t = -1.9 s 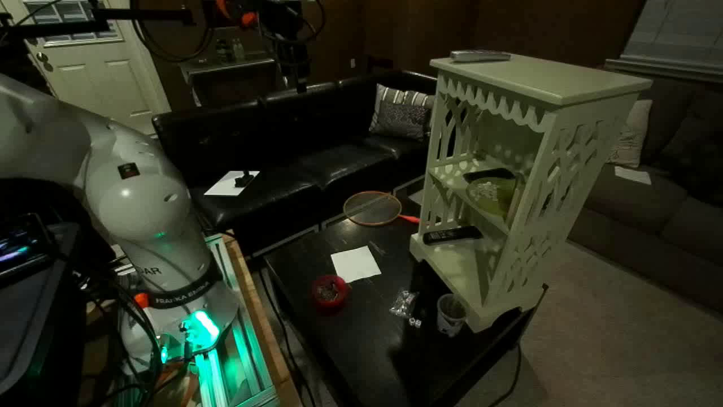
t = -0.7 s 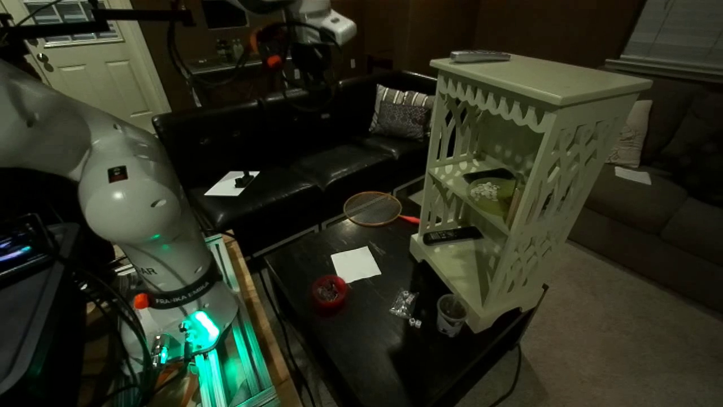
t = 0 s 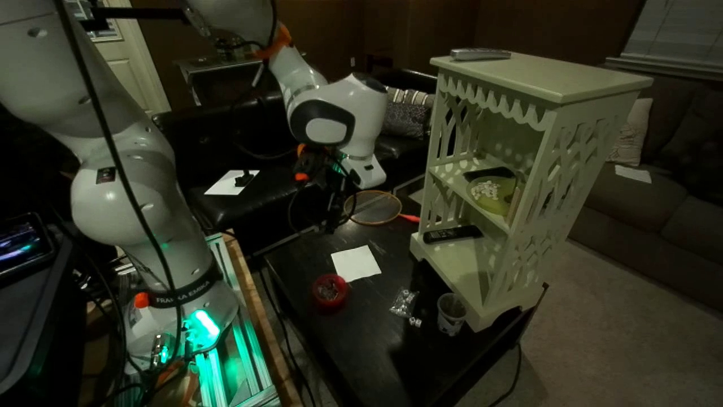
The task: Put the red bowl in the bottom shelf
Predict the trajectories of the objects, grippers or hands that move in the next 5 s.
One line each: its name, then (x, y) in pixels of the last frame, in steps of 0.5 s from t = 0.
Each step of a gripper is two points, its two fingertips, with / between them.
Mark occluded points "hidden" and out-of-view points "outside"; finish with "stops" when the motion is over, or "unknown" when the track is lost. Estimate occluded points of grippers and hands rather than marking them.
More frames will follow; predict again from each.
red bowl: (330, 292) (330, 292) (330, 292) (330, 292) (330, 292) (330, 292) (331, 292) (331, 292) (333, 292) (337, 289) (341, 274)
gripper: (331, 233)/(336, 210) (332, 243)/(335, 219) (323, 278)/(317, 253) (326, 282)/(318, 259) (345, 292)/(330, 273) (347, 305)/(331, 287) (357, 302)/(342, 285) (359, 307)/(346, 292) (354, 309)/(347, 299) (348, 301)/(348, 300) (351, 280)/(350, 279)

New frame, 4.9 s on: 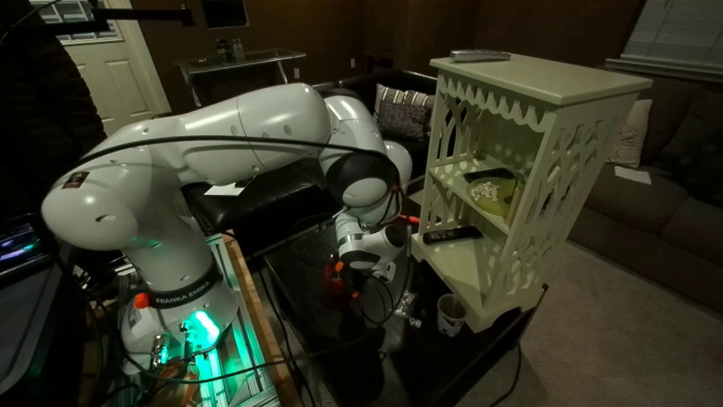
red bowl: (341, 278) (341, 262) hidden hidden hidden hidden (402, 229) (418, 230) (430, 228) (445, 234) (450, 246)
gripper: (348, 286)/(348, 285) (347, 277)/(347, 276) (370, 263)/(370, 262) (376, 270)/(376, 269) (360, 269)/(360, 268) (368, 253)/(368, 252) (394, 237)/(395, 237) (407, 246)/(407, 245) (423, 238)/(423, 237) (434, 244)/(435, 243) (439, 258)/(440, 258)

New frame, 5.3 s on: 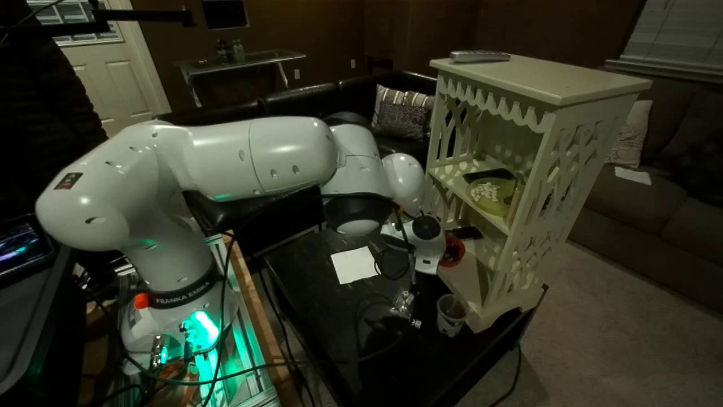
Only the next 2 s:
gripper: (436, 260)/(437, 260) (434, 257)/(441, 252) (431, 258)/(445, 242) (419, 260)/(428, 237) (403, 270)/(405, 245)

